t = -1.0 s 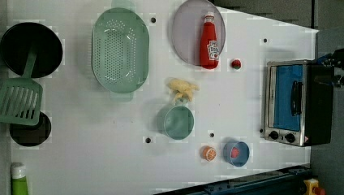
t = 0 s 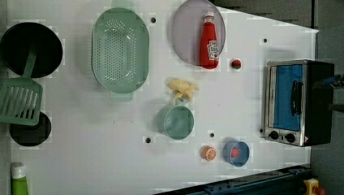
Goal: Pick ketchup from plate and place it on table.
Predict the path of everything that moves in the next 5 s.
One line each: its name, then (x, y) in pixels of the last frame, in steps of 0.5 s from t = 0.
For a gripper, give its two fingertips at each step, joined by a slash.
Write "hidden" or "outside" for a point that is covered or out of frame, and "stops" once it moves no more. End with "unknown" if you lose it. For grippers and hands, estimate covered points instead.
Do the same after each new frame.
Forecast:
red ketchup bottle: (209, 44) (209, 44) (209, 44) (209, 44) (209, 44) (210, 42) (209, 41) (211, 41) (229, 42) (282, 42) (272, 76)
black robot gripper: (314, 85)/(329, 107) (281, 76)/(298, 93) (248, 67)/(266, 78) (228, 58)/(247, 65) (216, 47)/(235, 53) (202, 51)/(217, 55) (196, 51)/(210, 53) (199, 51)/(209, 52) (217, 52)/(227, 52) (265, 51)/(278, 52) (256, 84)/(268, 85)

